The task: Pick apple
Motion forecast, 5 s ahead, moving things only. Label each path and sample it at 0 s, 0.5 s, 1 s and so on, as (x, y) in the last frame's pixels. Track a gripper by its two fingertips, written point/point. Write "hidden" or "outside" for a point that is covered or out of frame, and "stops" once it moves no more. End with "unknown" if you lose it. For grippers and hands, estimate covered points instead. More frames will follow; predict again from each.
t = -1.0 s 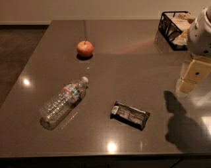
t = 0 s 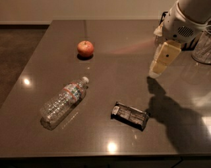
red apple: (85, 49) (85, 49) (85, 49) (85, 49) (85, 49) (85, 49) (85, 49) (85, 49) (86, 48) (87, 45) (89, 40)
robot gripper: (153, 76)/(156, 33) (132, 68)/(138, 32) (111, 65)/(121, 33) (102, 60)/(113, 32) (95, 58)/(105, 33) (89, 57)/(99, 33) (85, 57)/(94, 34) (82, 56)/(90, 37) (81, 53)/(86, 42) (83, 50)/(87, 39) (85, 45)/(89, 34)

